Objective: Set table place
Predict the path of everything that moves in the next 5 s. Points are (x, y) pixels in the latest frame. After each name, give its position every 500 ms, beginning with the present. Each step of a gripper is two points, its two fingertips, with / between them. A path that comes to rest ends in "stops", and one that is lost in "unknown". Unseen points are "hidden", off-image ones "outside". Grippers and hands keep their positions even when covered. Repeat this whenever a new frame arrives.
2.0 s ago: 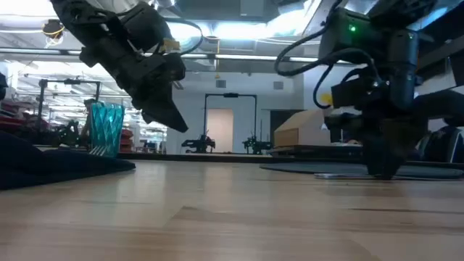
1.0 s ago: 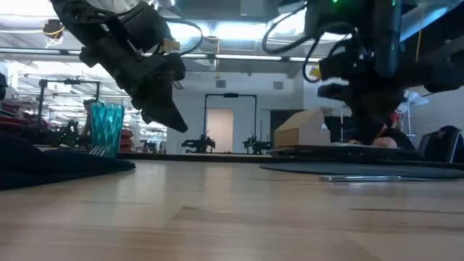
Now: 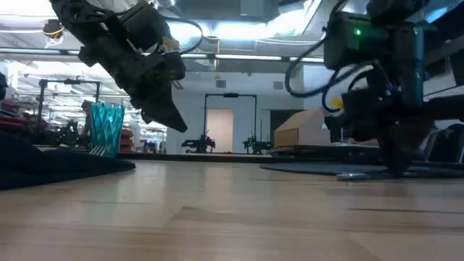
silver table knife: (397, 175) (381, 173) (382, 177) (381, 177) (372, 179) (354, 179) (354, 179) (353, 177) (349, 165) (344, 154) (345, 167)
right gripper: (398, 175)/(394, 173) (389, 160)/(382, 157) (393, 165)/(379, 163) (393, 178)/(377, 176) (374, 178)/(365, 174) (355, 162)/(341, 158) (363, 173)/(354, 169) (368, 179)/(363, 176) (361, 166)/(356, 163) (354, 153)/(349, 151) (367, 159)/(363, 157)

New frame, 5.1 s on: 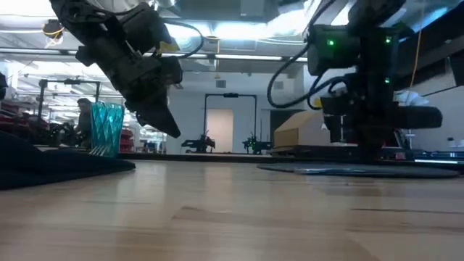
right gripper: (370, 162)/(366, 159) (349, 163)/(342, 162) (352, 168)/(348, 166) (352, 163)/(347, 162) (355, 166)/(347, 165) (359, 170)/(349, 169) (354, 170)/(345, 168) (348, 167)/(340, 165) (346, 167)/(340, 165) (348, 169)/(342, 167) (350, 170)/(345, 169)

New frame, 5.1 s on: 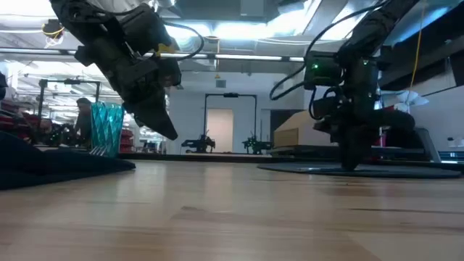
silver table knife: (342, 170) (349, 171) (356, 171) (361, 172) (368, 172) (379, 172) (384, 173) (384, 173) (386, 173) (390, 173) (374, 175)
round dark woven placemat: (359, 170) (359, 170) (359, 170) (360, 170) (363, 171) (367, 171) (368, 171) (368, 171) (366, 171) (361, 172) (322, 173)
right gripper: (350, 170)/(345, 169) (366, 170)/(361, 168) (375, 169)/(371, 167) (379, 168)/(375, 166) (387, 167)/(383, 166) (398, 167)/(394, 166) (403, 168)/(399, 166) (354, 157)/(350, 155) (315, 157)/(312, 155) (305, 170)/(302, 167) (276, 171)/(272, 169)

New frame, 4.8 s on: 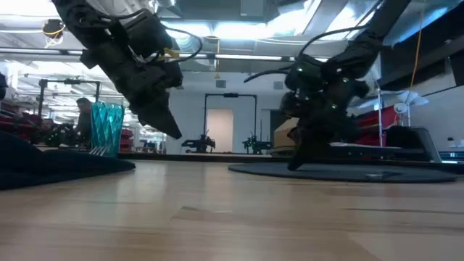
silver table knife: (382, 175) (375, 176) (374, 177) (374, 177) (384, 178) (393, 179) stops
round dark woven placemat: (342, 173) (314, 174) (308, 175) (306, 175) (310, 177) (312, 179) (306, 180) stops
left gripper: (178, 139)/(182, 136) (181, 137)/(185, 133) (185, 146)/(189, 143) (192, 161)/(196, 158) (192, 169)/(196, 166) (192, 165)/(196, 162) (197, 151)/(202, 148) stops
right gripper: (292, 171)/(288, 168) (271, 172)/(266, 170) (269, 161)/(264, 159) (273, 141)/(269, 139) (291, 126)/(287, 123) (331, 126)/(326, 123) (389, 145)/(383, 142) (435, 145)/(426, 142) (458, 169)/(448, 164) (461, 175)/(451, 171) (460, 177)/(449, 173)

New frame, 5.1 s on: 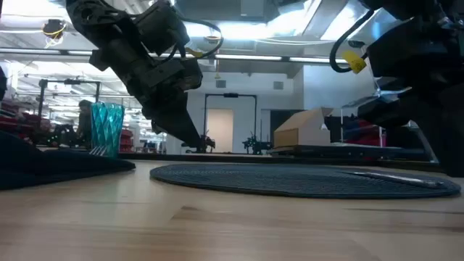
silver table knife: (391, 179) (387, 179) (384, 178) (381, 178) (381, 178) (380, 177) (378, 177) stops
round dark woven placemat: (305, 181) (302, 180) (298, 179) (296, 179) (296, 179) (295, 179) (293, 178) stops
left gripper: (198, 149)/(202, 145) (197, 149)/(201, 146) (196, 150)/(201, 146) (194, 152)/(199, 149) (191, 165)/(196, 160) (189, 172)/(194, 168) stops
right gripper: (460, 178)/(449, 174) (458, 181)/(447, 178) (456, 185)/(445, 182) (453, 188)/(442, 185) (444, 190)/(435, 186) (435, 187)/(426, 182) (423, 176)/(415, 172) (411, 166)/(403, 162) (404, 159)/(397, 156) outside outside

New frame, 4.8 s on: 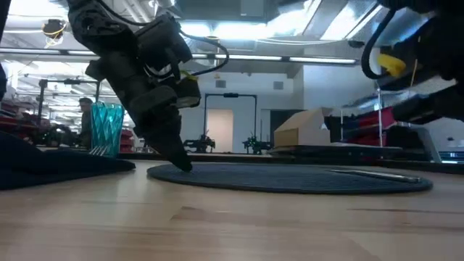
dark round plate: hidden hidden hidden hidden hidden hidden hidden (370, 102) (301, 119) (289, 136) (270, 146)
left gripper: (187, 172)/(192, 168) (187, 172)/(192, 168) (187, 173)/(192, 168) (187, 173)/(192, 168) (191, 167)/(196, 163) (202, 153)/(207, 149) (183, 135)/(189, 130) (165, 117)/(170, 112) stops
right gripper: outside outside outside outside outside outside outside (310, 94)/(303, 100) (265, 112)/(259, 117) (252, 127)/(246, 133) (246, 131)/(242, 135)

